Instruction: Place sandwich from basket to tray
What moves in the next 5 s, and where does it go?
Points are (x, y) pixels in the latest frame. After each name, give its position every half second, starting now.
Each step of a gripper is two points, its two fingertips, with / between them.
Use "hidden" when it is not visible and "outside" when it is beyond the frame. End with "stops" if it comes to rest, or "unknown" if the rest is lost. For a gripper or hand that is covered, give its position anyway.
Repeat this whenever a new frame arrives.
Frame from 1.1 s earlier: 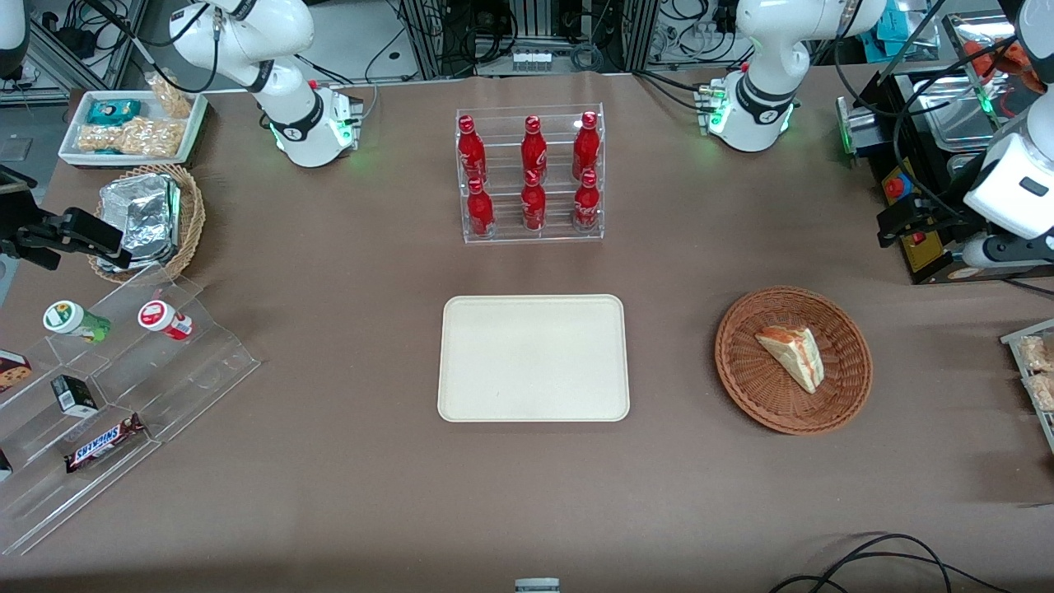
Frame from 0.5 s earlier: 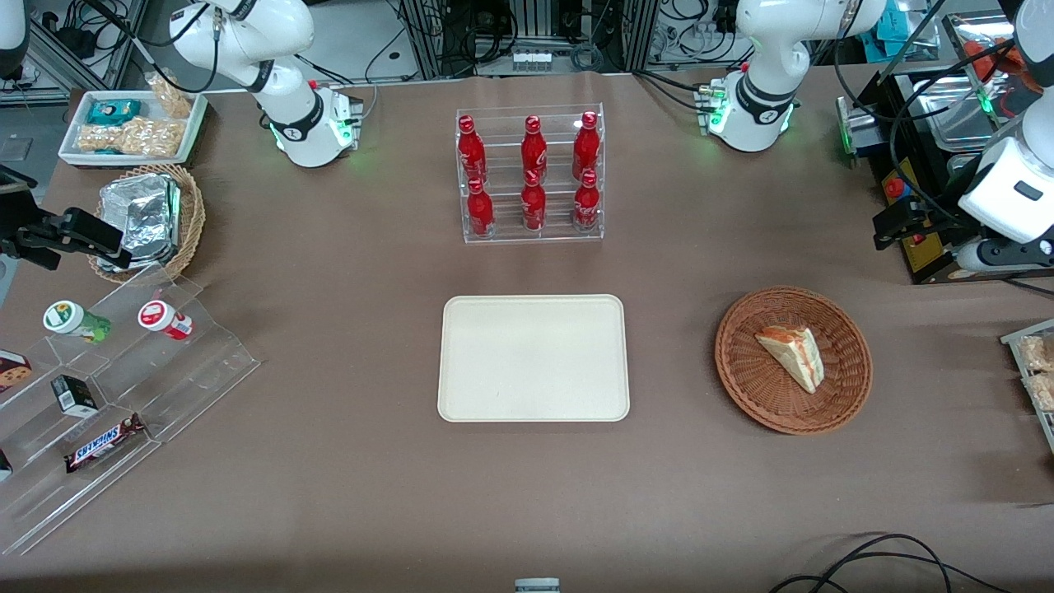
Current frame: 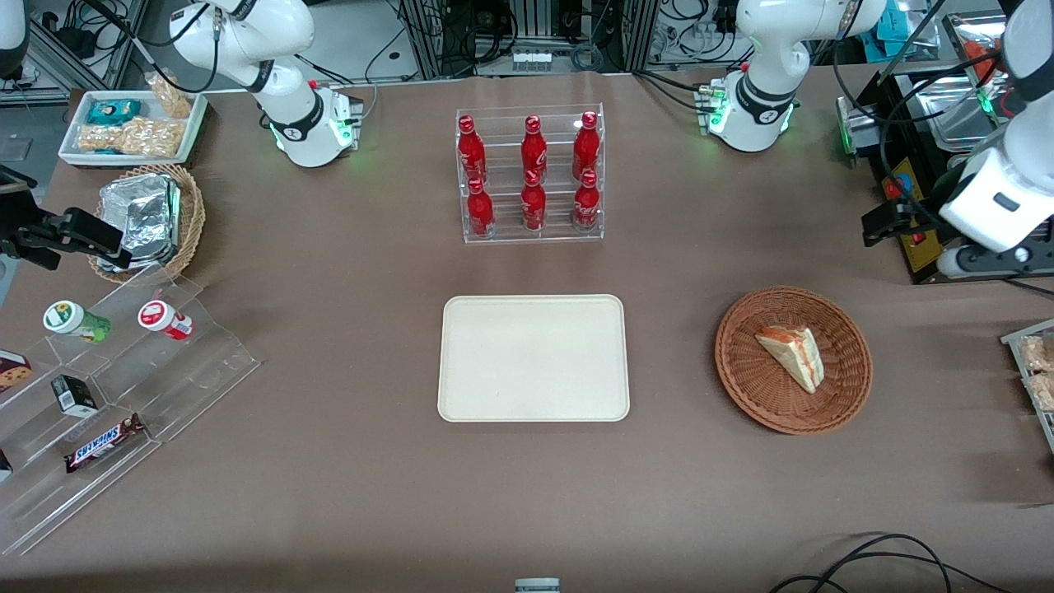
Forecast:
triangular sandwich: (794, 354) (794, 354) (794, 354) (794, 350) (795, 346) (733, 339) (604, 352) (542, 350) stops
gripper: (868, 241)/(935, 237) (828, 284)/(886, 281) (792, 340)/(838, 329) (781, 359)/(804, 331) (794, 343)/(800, 335) (731, 329)/(737, 324) (591, 333)/(598, 330) (540, 330)/(547, 329) (534, 332)/(546, 331) (534, 317)/(582, 309) (609, 311)/(661, 298)

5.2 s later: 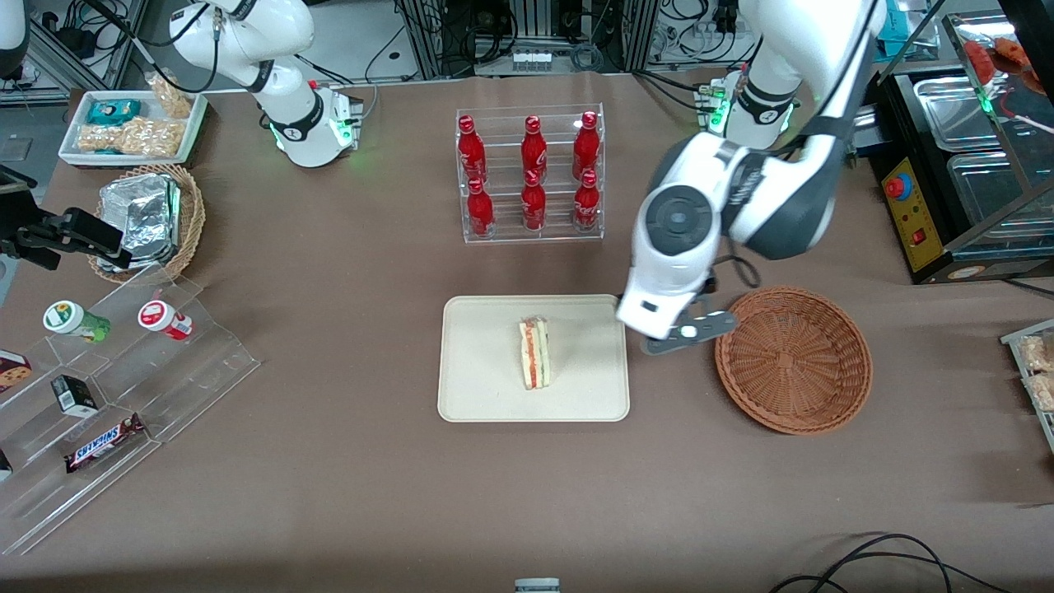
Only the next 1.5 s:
gripper: (640, 316)/(691, 299) (739, 305)/(793, 288) (813, 268)/(871, 256) (847, 254)/(908, 247)

